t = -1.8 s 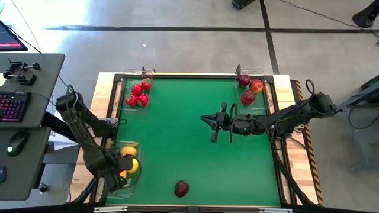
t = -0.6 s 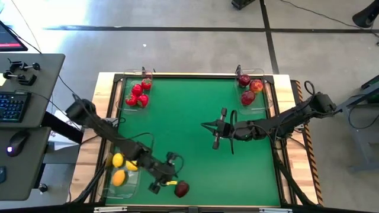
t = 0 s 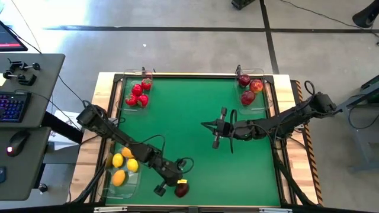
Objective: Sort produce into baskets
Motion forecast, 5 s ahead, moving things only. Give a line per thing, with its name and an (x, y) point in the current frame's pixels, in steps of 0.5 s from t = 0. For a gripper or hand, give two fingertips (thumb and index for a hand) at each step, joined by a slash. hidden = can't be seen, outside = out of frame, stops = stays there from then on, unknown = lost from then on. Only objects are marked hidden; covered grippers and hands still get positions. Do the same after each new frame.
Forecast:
robot's left gripper: (181, 188)/(181, 188) (185, 184)/(185, 184) (184, 181)/(184, 181) (181, 187)/(181, 187) (181, 189)/(181, 189) (187, 180)/(187, 180) (189, 175)/(189, 175) (179, 184)/(179, 184) (177, 190)/(177, 190) (179, 192)/(179, 192) (186, 189)/(186, 189)

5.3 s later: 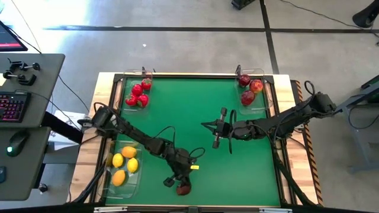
dark red apple: (184, 188) (187, 185) (187, 184) (187, 184) (187, 184) (187, 184) hidden hidden hidden hidden (253, 95)
robot's left gripper: (189, 186)/(189, 186) (193, 179)/(193, 179) (192, 169)/(192, 169) (176, 160)/(176, 160) (172, 159)/(172, 159) (171, 161)/(171, 161) (171, 161)/(171, 161) (173, 157)/(173, 157) (174, 153)/(174, 153) (176, 149)/(176, 149) (177, 146)/(177, 146)
robot's right gripper: (202, 124)/(202, 124) (202, 124)/(202, 124) (202, 126)/(203, 125) (191, 152)/(192, 139) (189, 187)/(190, 171) (184, 193)/(187, 177) (186, 186)/(189, 173) (188, 175)/(191, 165) (218, 115)/(226, 109) (251, 102)/(260, 99) (255, 96)/(263, 96)

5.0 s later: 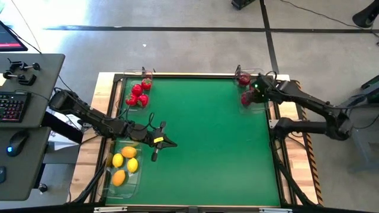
dark red apple: (253, 95) (257, 97) (257, 101) hidden hidden (258, 103) stops
robot's left gripper: (177, 146)/(177, 146) (177, 146)/(177, 146) (176, 147)/(176, 147) (177, 143)/(176, 146) (180, 133)/(180, 133) (182, 124)/(182, 124) (174, 118)/(174, 118) (161, 117)/(161, 117) (156, 117)/(156, 117) (149, 113)/(149, 113) (149, 111)/(149, 111)
robot's right gripper: (255, 96)/(263, 96) (257, 97)/(265, 96) (254, 100)/(264, 99) (250, 96)/(262, 92) (234, 92)/(234, 92) (221, 106)/(221, 106) (224, 118)/(224, 118) (228, 118)/(228, 118) (230, 118)/(230, 118) (235, 114)/(235, 114) (238, 108)/(238, 108)

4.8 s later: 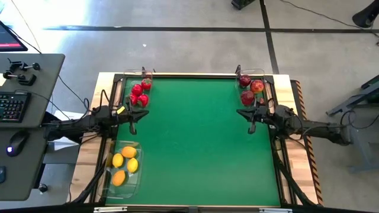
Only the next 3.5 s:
human hand: outside outside outside outside outside outside (2, 156)/(12, 147) (5, 146)/(12, 137)
robot's right gripper: (237, 111)/(237, 111) (242, 106)/(242, 106) (244, 98)/(244, 98) stops

